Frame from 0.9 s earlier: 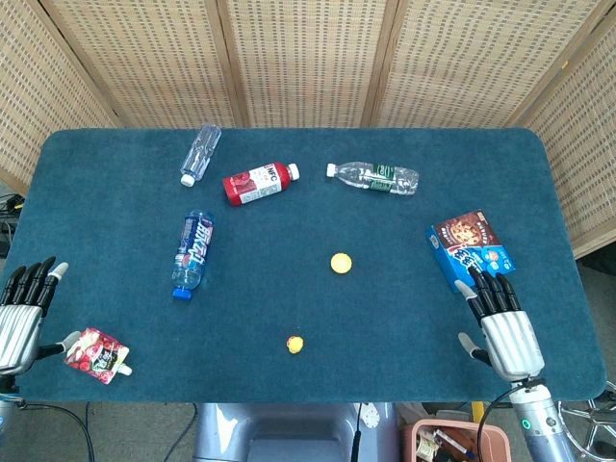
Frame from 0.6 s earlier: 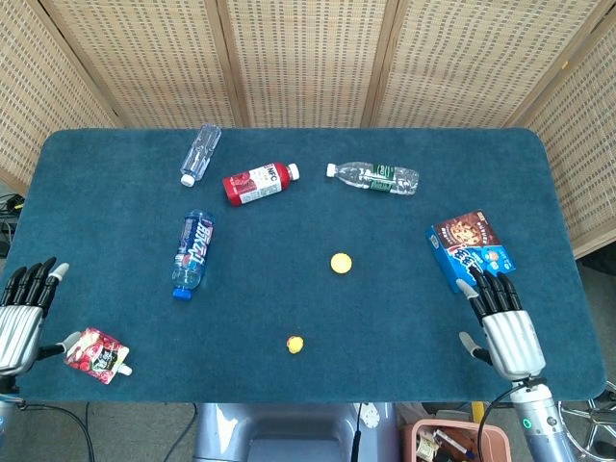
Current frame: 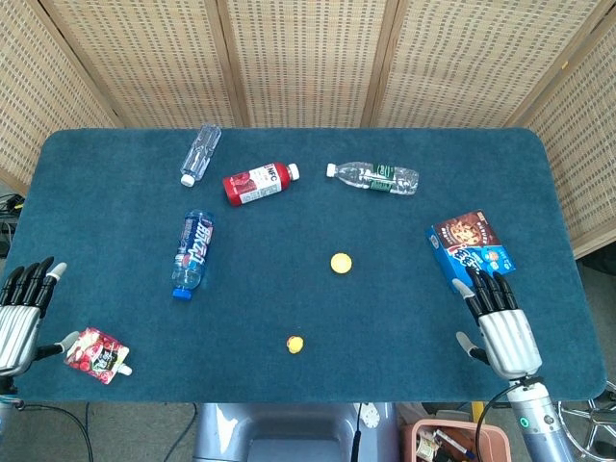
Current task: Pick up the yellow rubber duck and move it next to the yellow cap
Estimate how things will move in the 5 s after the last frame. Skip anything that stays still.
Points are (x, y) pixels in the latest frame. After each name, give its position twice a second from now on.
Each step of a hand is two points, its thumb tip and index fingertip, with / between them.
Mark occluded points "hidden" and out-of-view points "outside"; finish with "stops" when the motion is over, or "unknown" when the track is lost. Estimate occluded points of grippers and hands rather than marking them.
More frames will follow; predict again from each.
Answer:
yellow rubber duck: (295, 345) (295, 345) (295, 345) (295, 345) (295, 345) (295, 345) (296, 346) (298, 349) (298, 348) (308, 324) (322, 285)
right robot hand: (458, 334)/(454, 280) (402, 321)/(391, 269) (326, 342)/(309, 307) (305, 356)/(288, 324) (301, 359)/(285, 328) (299, 362)/(286, 335) (299, 361)/(289, 339) (300, 360)/(293, 342) (300, 358)/(294, 341) (310, 334)/(304, 318) (324, 295)/(319, 279)

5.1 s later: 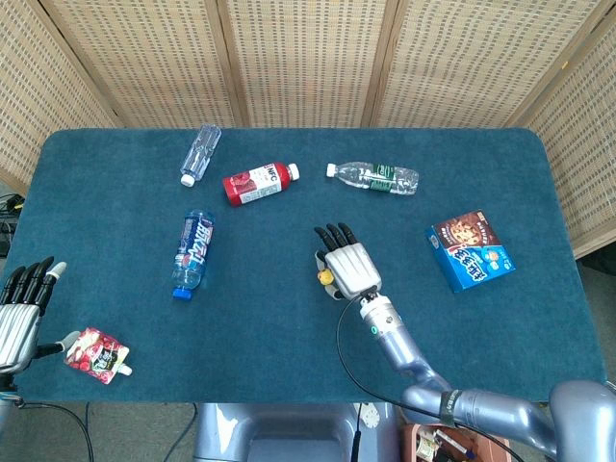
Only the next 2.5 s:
yellow rubber duck: (325, 277) (337, 259) (338, 264) (342, 260) stops
right robot hand: (326, 287)/(321, 270) (338, 269)/(334, 251) (339, 274)/(334, 256) (343, 270)/(337, 250) (347, 269)/(340, 245) (407, 286)/(397, 235)

